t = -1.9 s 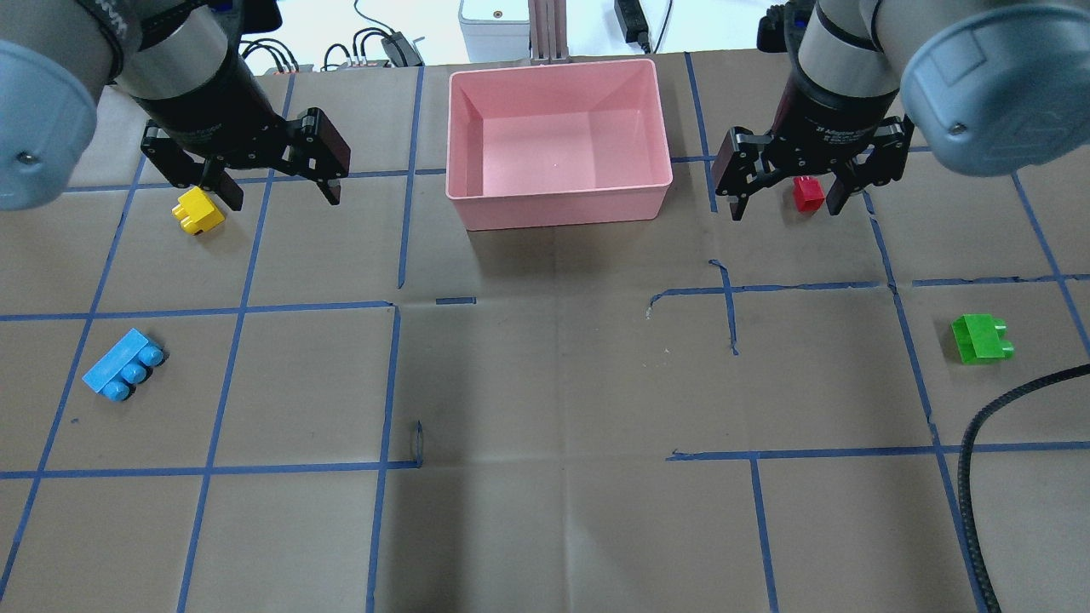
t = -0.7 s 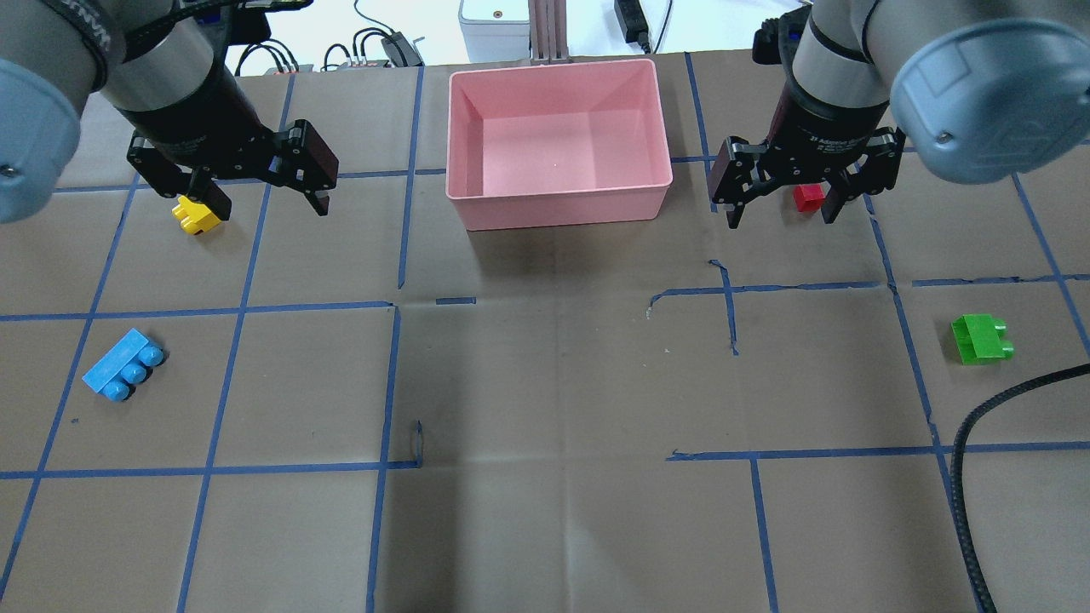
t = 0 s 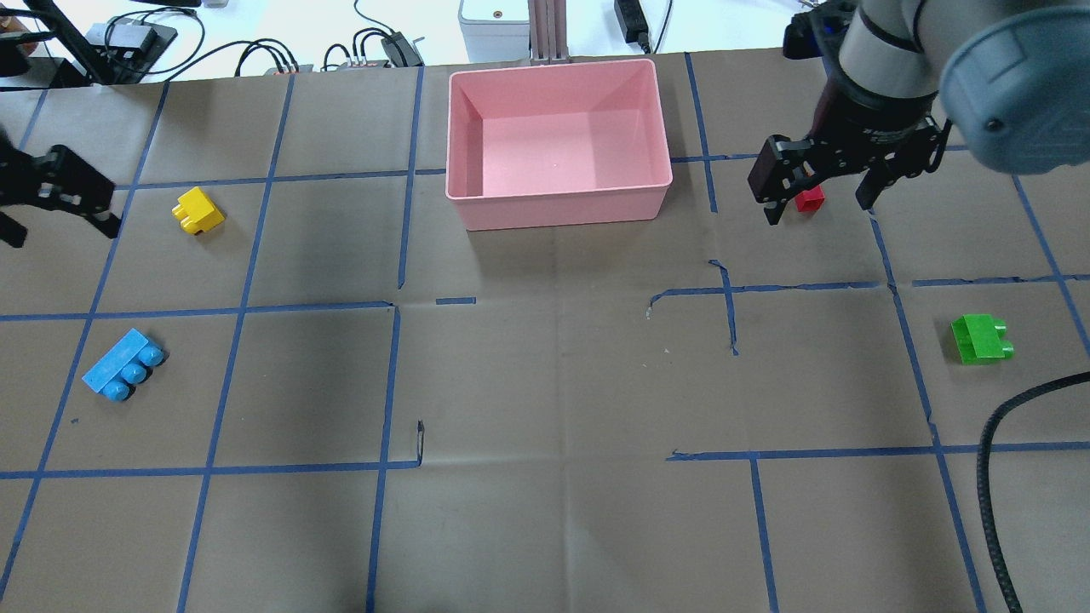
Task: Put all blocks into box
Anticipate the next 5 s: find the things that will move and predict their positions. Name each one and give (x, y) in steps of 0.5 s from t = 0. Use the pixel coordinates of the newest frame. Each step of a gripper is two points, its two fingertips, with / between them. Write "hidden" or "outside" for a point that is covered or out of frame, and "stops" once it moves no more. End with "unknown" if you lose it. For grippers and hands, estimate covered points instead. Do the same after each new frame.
blue block: (124, 364) (124, 364) (124, 364) (124, 364) (124, 364) (124, 364) (124, 364) (124, 364) (122, 363) (103, 342) (67, 279)
green block: (983, 337) (983, 337) (983, 337) (983, 337) (983, 337) (983, 337) (983, 337) (983, 337) (980, 337) (991, 324) (998, 269)
robot's left gripper: (23, 243)/(109, 235) outside outside outside/(7, 369) (51, 339)/(79, 384) (87, 340)/(117, 378) (110, 339)/(140, 375) (123, 341)/(152, 376) (129, 347)/(149, 372) (115, 336)/(137, 359) (75, 266)/(104, 284)
robot's right gripper: (780, 218)/(863, 205) (960, 208)/(1042, 196) (1021, 238)/outside (987, 277)/(1063, 276) (987, 300)/(1059, 302) (976, 311)/(1045, 313) (960, 326)/(1027, 327) (949, 340)/(1012, 342) (952, 342)/(1007, 342) (965, 334)/(1007, 332) (977, 276)/(1021, 271)

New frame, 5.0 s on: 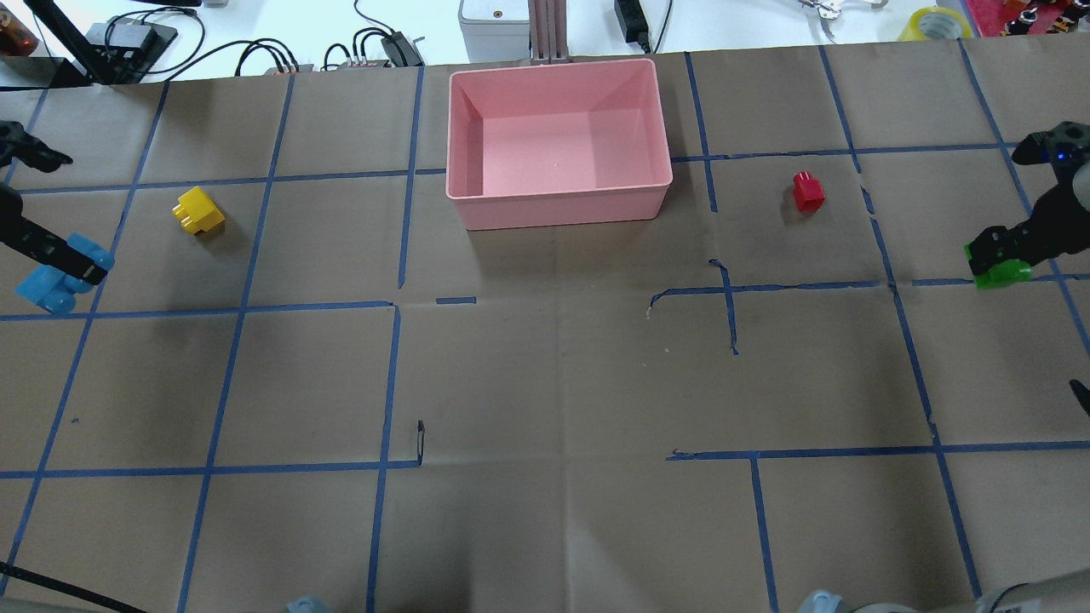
blue block: (65, 274) (76, 174) (210, 101) (302, 72) (373, 75) (444, 84) (502, 108) (515, 134) (497, 159) (490, 167) (490, 167)
green block: (998, 264) (908, 187) (754, 153) (629, 135) (576, 146) (609, 167) (620, 172) stops
robot's left gripper: (72, 260)/(103, 277) (83, 160)/(126, 164) (206, 94)/(252, 89) (295, 68)/(339, 60) (363, 73)/(405, 65) (429, 87)/(470, 75) (488, 106)/(528, 93) (495, 130)/(533, 121) (485, 109)/(538, 95) (404, 60)/(468, 43) (249, 71)/(314, 55)
robot's right gripper: (973, 269)/(1018, 265) (880, 189)/(925, 185) (730, 152)/(774, 153) (590, 125)/(629, 133) (547, 111)/(591, 121) (562, 99)/(619, 109) (665, 82)/(722, 83) (755, 120)/(815, 112) (776, 156)/(834, 149) (777, 181)/(833, 175) (780, 194)/(833, 188)

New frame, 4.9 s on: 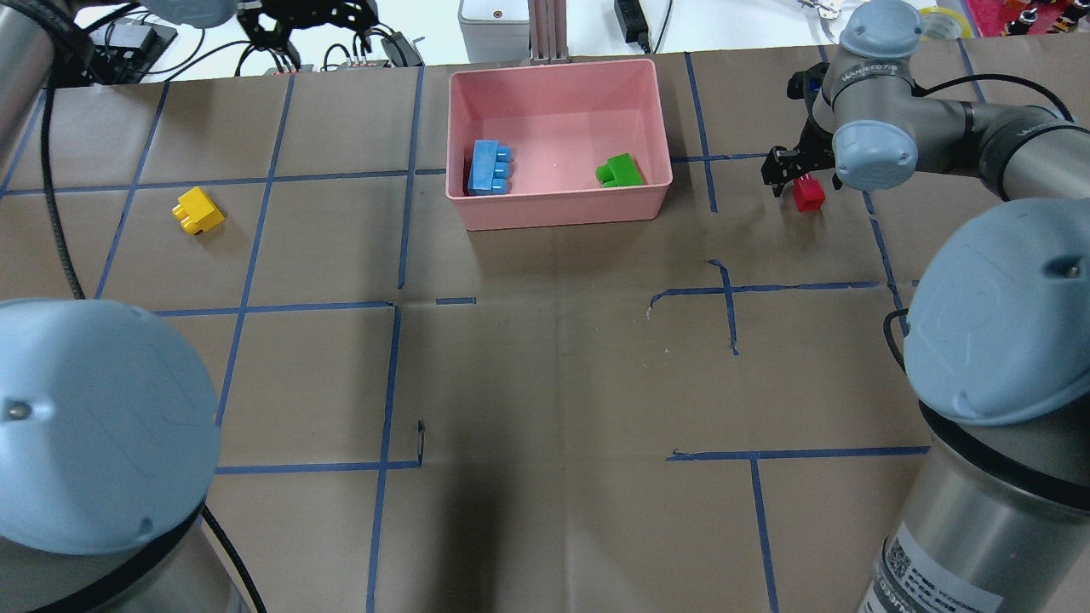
red block: (807, 191) (807, 191) (811, 168) (797, 132) (655, 70) (577, 66) (516, 93) (482, 124) stops
yellow block: (198, 211) (198, 211) (198, 211) (198, 211) (198, 211) (198, 211) (196, 212) (188, 206) (169, 174) (183, 114) (296, 72)
robot's left gripper: (302, 63)/(367, 48) (122, 104)/(186, 84) (54, 167)/(111, 133) (88, 203)/(137, 163) (146, 205)/(190, 167) (169, 220)/(211, 185) (180, 234)/(218, 202) (184, 231)/(212, 207) (152, 194)/(184, 171) (158, 122)/(198, 107) (286, 81)/(328, 74)
robot's right gripper: (779, 193)/(833, 187) (784, 193)/(832, 187) (798, 189)/(820, 186) (786, 135)/(809, 132) (640, 60)/(662, 62) (545, 50)/(566, 53) (514, 78)/(551, 81) (525, 99)/(580, 105) (637, 103)/(698, 101) (708, 124)/(781, 112) (726, 219)/(805, 206)

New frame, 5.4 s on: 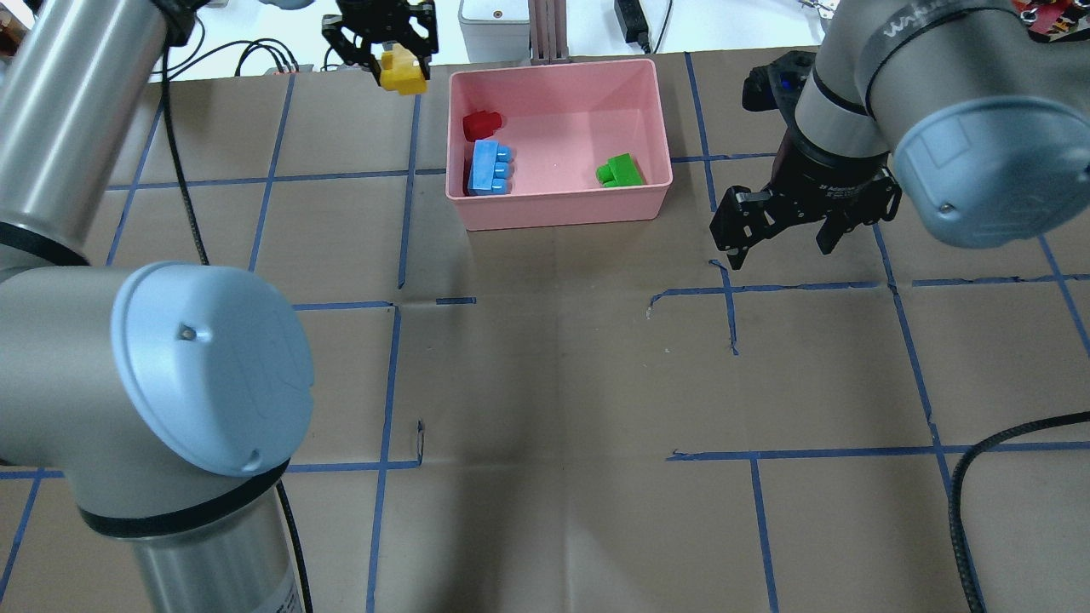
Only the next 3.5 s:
yellow block: (402, 72) (484, 101) (499, 110) (511, 117) (523, 125) stops
robot's left gripper: (390, 83)/(431, 77) (470, 110)/(508, 106) (471, 97)/(525, 92) (391, 48)/(457, 42) (277, 108)/(357, 100) (274, 205)/(358, 195) (280, 213)/(365, 204) (254, 198)/(343, 192)
robot's right gripper: (735, 262)/(817, 249) (740, 257)/(825, 245) (752, 231)/(843, 218) (753, 231)/(846, 219) (755, 264)/(847, 251) (756, 279)/(847, 267) stops

